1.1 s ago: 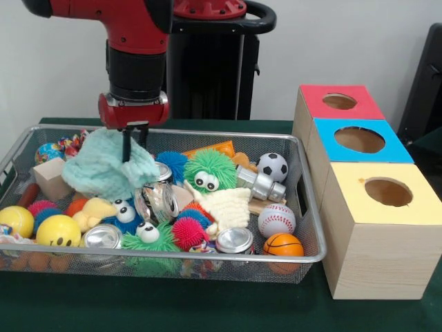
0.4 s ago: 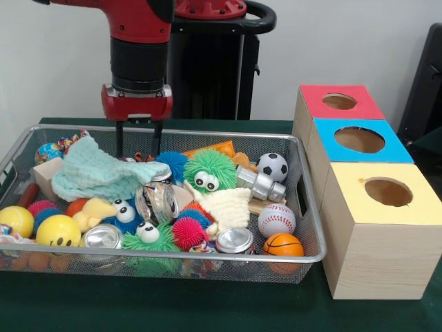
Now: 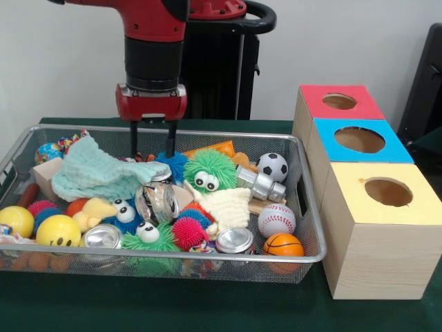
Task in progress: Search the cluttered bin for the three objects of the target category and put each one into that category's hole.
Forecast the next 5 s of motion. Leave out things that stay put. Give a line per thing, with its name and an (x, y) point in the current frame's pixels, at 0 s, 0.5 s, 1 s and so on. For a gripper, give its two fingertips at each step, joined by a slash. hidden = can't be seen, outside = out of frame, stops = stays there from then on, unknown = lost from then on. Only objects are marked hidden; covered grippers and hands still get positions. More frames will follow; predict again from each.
mint green cloth: (101, 173) (101, 173) (101, 173) (101, 173) (101, 173) (101, 175) (97, 179) (88, 189) (89, 187) (90, 180) (90, 180)
gripper: (162, 156)/(137, 158) (153, 156)/(127, 156) (135, 144)/(108, 142) (132, 142)/(106, 141) (136, 149)/(112, 149) (132, 163)/(109, 166) (132, 183)/(109, 186) (125, 203)/(101, 206) (126, 194)/(102, 197) (121, 144)/(96, 146) (111, 88)/(85, 88)

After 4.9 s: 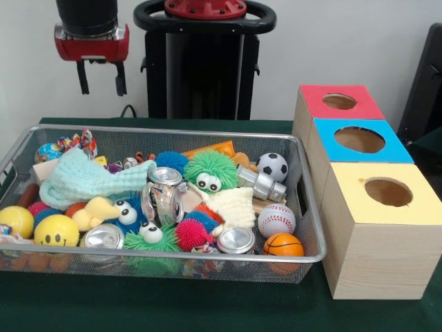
gripper: (118, 116)/(92, 117) (111, 91)/(85, 91) (131, 135)/(105, 139) (148, 168)/(122, 174) (155, 184)/(129, 191) (157, 189)/(130, 197) (154, 192)/(125, 200) (122, 195)/(93, 204) (96, 196)/(67, 204) (80, 199)/(50, 207) (80, 214)/(50, 223)

